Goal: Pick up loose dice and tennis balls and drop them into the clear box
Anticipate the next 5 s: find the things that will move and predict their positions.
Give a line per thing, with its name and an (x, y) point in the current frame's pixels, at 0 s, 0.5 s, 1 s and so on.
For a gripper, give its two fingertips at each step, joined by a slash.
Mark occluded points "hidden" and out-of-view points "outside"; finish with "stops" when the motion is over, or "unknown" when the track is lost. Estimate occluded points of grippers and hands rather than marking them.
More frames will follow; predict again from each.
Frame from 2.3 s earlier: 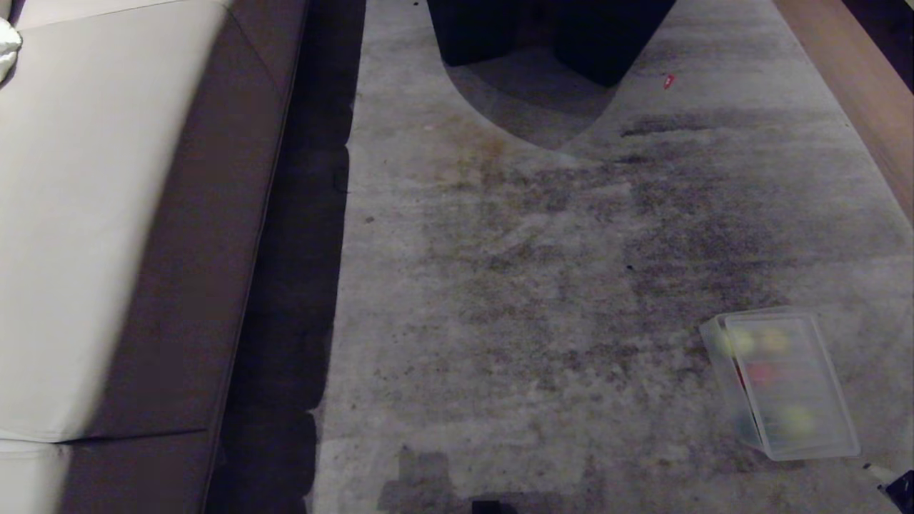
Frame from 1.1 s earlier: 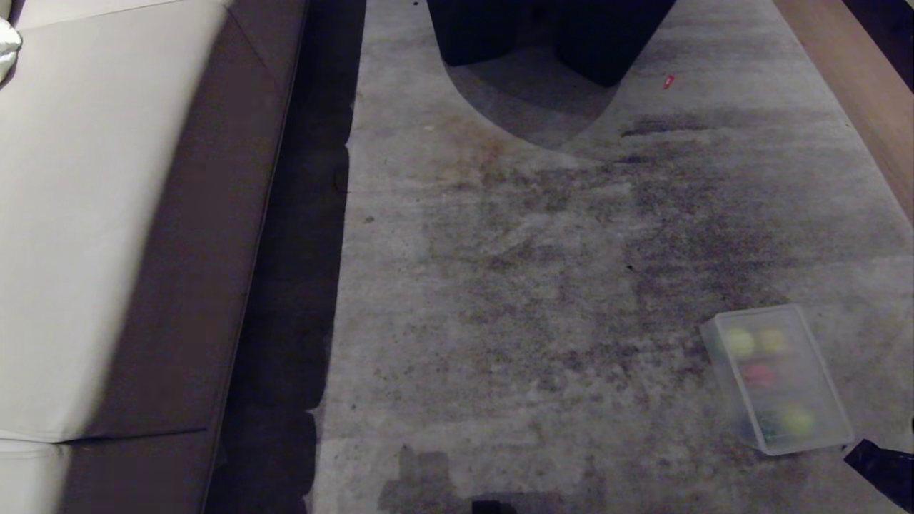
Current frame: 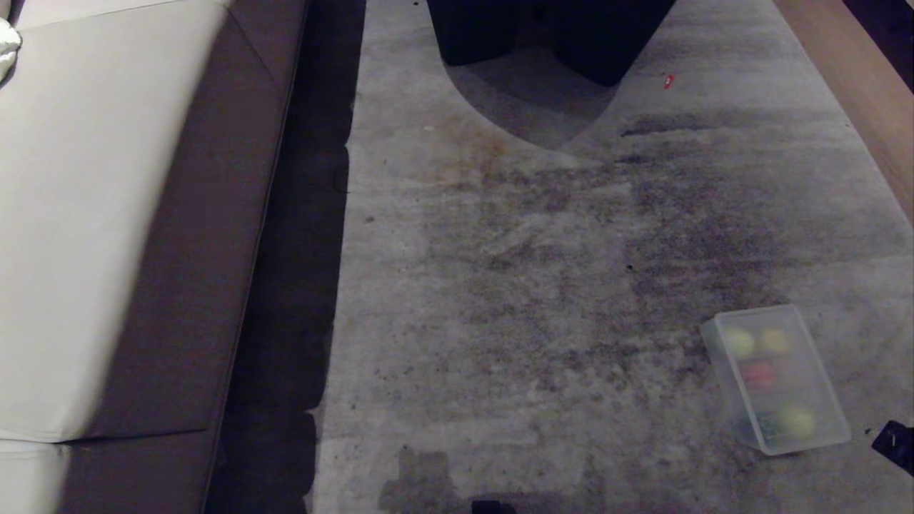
robot's right gripper: (868, 435)/(869, 436) (823, 388)/(824, 389) (796, 411)/(797, 411) (855, 493)/(857, 493) outside outside outside stops

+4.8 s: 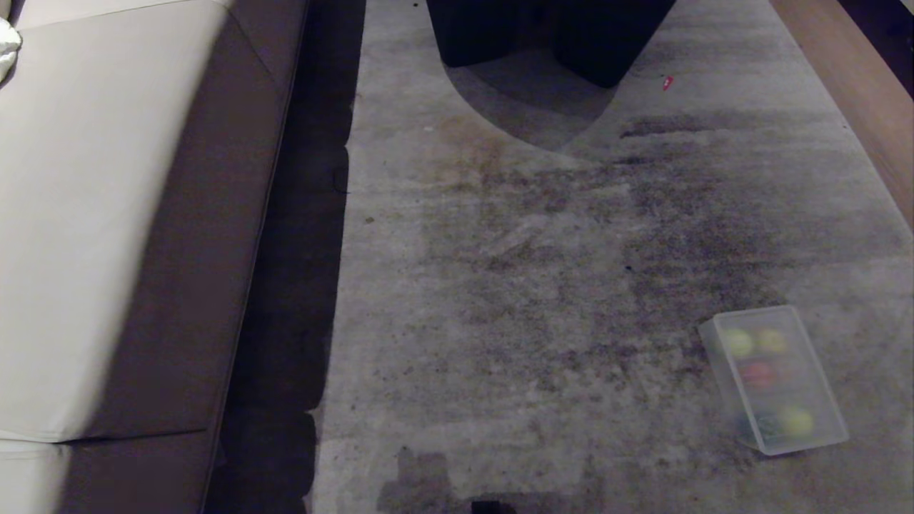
clear plastic box with balls and dice: (773, 378) (773, 378) (773, 378) (773, 378) (768, 384) (761, 397) (753, 413) (747, 431) (743, 449) (738, 469) (734, 489)

